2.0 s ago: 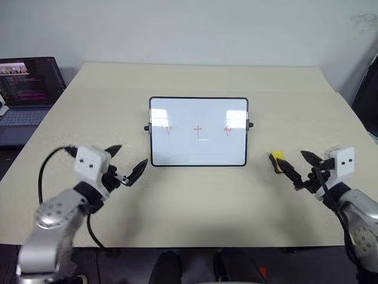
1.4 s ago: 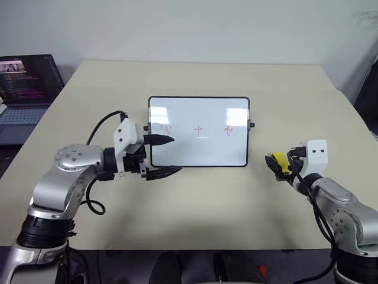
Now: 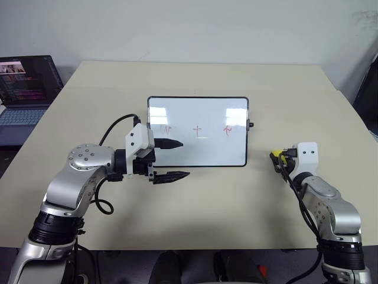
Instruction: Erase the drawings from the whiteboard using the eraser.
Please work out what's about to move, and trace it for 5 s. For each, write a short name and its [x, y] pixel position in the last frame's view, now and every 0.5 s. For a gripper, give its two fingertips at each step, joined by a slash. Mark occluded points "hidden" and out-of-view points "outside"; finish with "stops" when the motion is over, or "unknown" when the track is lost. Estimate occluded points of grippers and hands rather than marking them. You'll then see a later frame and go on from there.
yellow and black eraser: [279, 162] [262, 161] [216, 143] [175, 124] [173, 132] [177, 135] [180, 137] hidden hidden hidden hidden
left gripper: [184, 145]/[190, 173] [156, 152]/[170, 174] [137, 151]/[154, 170] [134, 149]/[151, 168] [139, 148]/[154, 168] [142, 150]/[157, 169] [140, 151]/[156, 170] [133, 150]/[150, 169] [131, 150]/[148, 168] [134, 148]/[150, 167] [139, 147]/[154, 167]
right gripper: [270, 155]/[283, 153] [249, 158]/[263, 154] [206, 143]/[218, 137] [169, 127]/[177, 119] [169, 135]/[174, 125] [172, 140]/[176, 129] [173, 141]/[175, 130] [163, 135]/[165, 125] [161, 124]/[164, 113] [165, 130]/[166, 119] [169, 135]/[169, 125]

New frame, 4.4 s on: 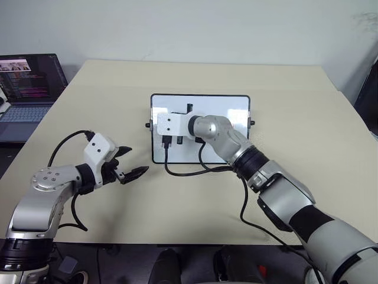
yellow and black eraser: hidden hidden hidden hidden hidden hidden hidden [196, 137] [225, 155] [208, 139] [207, 130]
left gripper: [133, 149]/[149, 167] [138, 148]/[153, 167] [144, 148]/[157, 169] [148, 147]/[161, 169] [147, 147]/[160, 168] [149, 147]/[162, 168] [151, 146]/[164, 167] [155, 144]/[168, 165] [158, 141]/[171, 162] [159, 145]/[171, 166] [161, 146]/[172, 168]
right gripper: [164, 128]/[165, 118] [168, 134]/[169, 124] [171, 135]/[172, 125] [169, 139]/[171, 128] [168, 140]/[169, 130] [172, 135]/[174, 124] [177, 134]/[180, 124] [187, 140]/[196, 131] [213, 154]/[227, 147] [198, 140]/[209, 132] [200, 133]/[208, 124]

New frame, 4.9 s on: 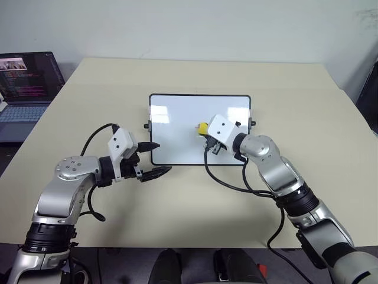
yellow and black eraser: [207, 131] [205, 125] [203, 124] [201, 127] [202, 123] [203, 124] [204, 125] [211, 128] [229, 153] [233, 146] [230, 139]
left gripper: [161, 146]/[172, 167] [161, 146]/[172, 168] [162, 146]/[173, 168] [161, 147]/[173, 169] [162, 146]/[173, 168] [163, 147]/[174, 169] [164, 147]/[175, 170] [170, 146]/[181, 169] [179, 141]/[188, 166] [182, 139]/[190, 164] [183, 138]/[191, 163]
right gripper: [200, 134]/[209, 125] [198, 128]/[207, 120] [197, 127]/[205, 118] [195, 130]/[203, 121] [195, 126]/[203, 117] [196, 127]/[204, 118] [197, 128]/[205, 119] [200, 130]/[213, 121] [217, 154]/[230, 146] [223, 147]/[235, 139] [222, 140]/[233, 132]

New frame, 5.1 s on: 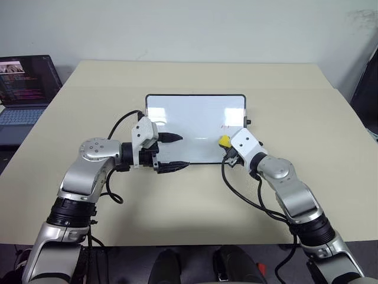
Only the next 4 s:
yellow and black eraser: [228, 144] [227, 142] [227, 133] [233, 127] [232, 122] [246, 134] [263, 151] [275, 156] [281, 160]
left gripper: [183, 138]/[191, 163] [181, 140]/[189, 165] [181, 140]/[188, 165] [181, 141]/[189, 166] [181, 141]/[189, 166] [189, 142]/[196, 168] [198, 142]/[204, 170] [212, 143]/[215, 173] [219, 144]/[221, 175]
right gripper: [220, 146]/[231, 137] [219, 143]/[230, 135] [219, 134]/[230, 126] [226, 128]/[236, 121] [224, 122]/[235, 115] [237, 133]/[250, 128] [253, 149]/[268, 146] [266, 152]/[280, 149] [272, 155]/[286, 152]

